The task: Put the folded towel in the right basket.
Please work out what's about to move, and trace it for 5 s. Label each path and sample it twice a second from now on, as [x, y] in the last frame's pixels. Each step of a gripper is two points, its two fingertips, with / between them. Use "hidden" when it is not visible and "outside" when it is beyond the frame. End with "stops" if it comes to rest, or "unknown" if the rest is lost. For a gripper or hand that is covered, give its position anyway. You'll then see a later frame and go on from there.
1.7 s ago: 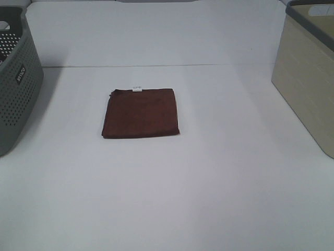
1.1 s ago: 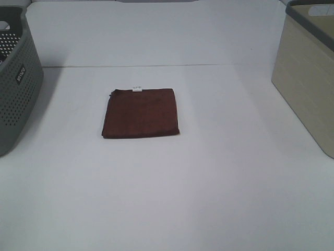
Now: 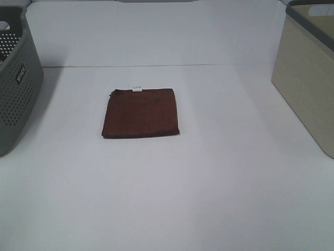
black robot gripper: outside outside outside outside outside outside outside [275, 49]/[324, 47] [233, 71]/[277, 74] [183, 92]/[219, 103] [166, 105]/[195, 119]

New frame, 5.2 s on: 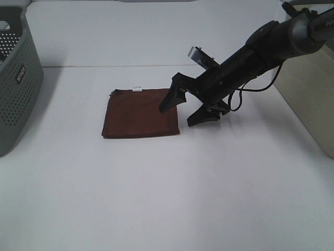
folded brown towel: [141, 113] [141, 113] [137, 114] [132, 114] [128, 114] [125, 113] [120, 108] [132, 92] [169, 52] [207, 13] [262, 6]
black robot gripper: [161, 111]/[189, 125] [160, 106]/[186, 117] [157, 110]/[176, 117] [154, 114]/[166, 118] [151, 119]/[156, 119] [146, 108]/[150, 109] [132, 83]/[135, 86] [129, 71]/[131, 74] outside outside outside

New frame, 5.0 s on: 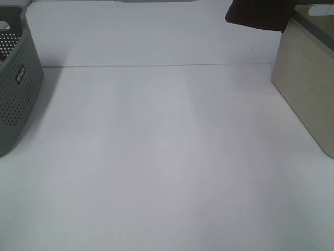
folded brown towel: [262, 6] [275, 5] [295, 4] [325, 19] hidden hidden hidden hidden hidden hidden hidden

